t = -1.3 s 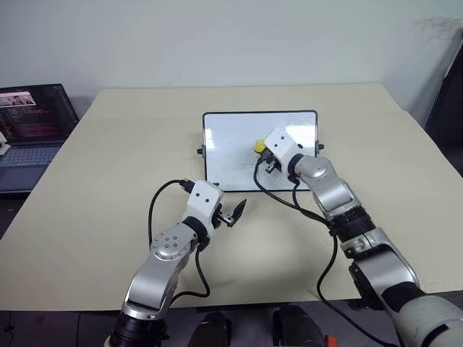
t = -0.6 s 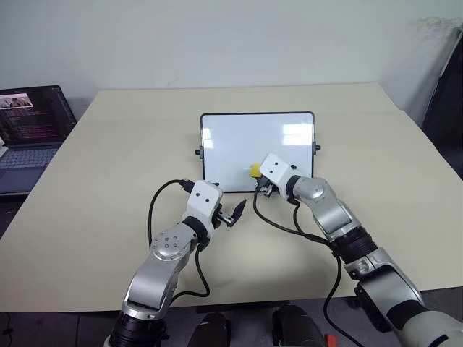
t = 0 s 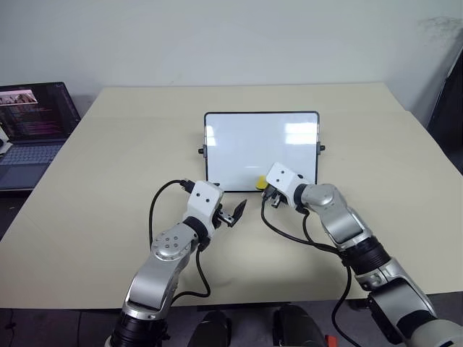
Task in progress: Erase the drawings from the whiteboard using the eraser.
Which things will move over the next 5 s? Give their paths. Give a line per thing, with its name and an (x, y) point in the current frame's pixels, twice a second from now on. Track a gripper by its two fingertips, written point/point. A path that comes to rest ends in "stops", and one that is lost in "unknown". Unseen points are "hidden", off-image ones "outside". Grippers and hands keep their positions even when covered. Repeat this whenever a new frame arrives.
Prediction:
yellow and black eraser: (268, 180) (281, 155) (279, 150) (306, 170) (334, 190) (347, 206) (344, 211) (342, 212) (336, 215) stops
left gripper: (219, 183)/(247, 199) (220, 183)/(248, 200) (218, 181)/(245, 197) (239, 188)/(257, 213) (260, 196)/(270, 229) (276, 199)/(281, 237) (276, 198)/(283, 235) (274, 200)/(283, 235) (273, 199)/(282, 235) (268, 197)/(277, 233) (205, 173)/(233, 190)
right gripper: (265, 185)/(276, 175) (278, 160)/(288, 150) (276, 155)/(286, 145) (300, 169)/(314, 163) (324, 184)/(341, 182) (335, 197)/(354, 197) (333, 202)/(352, 202) (331, 203)/(353, 203) (324, 204)/(358, 203) (322, 197)/(359, 196) (349, 178)/(386, 180)

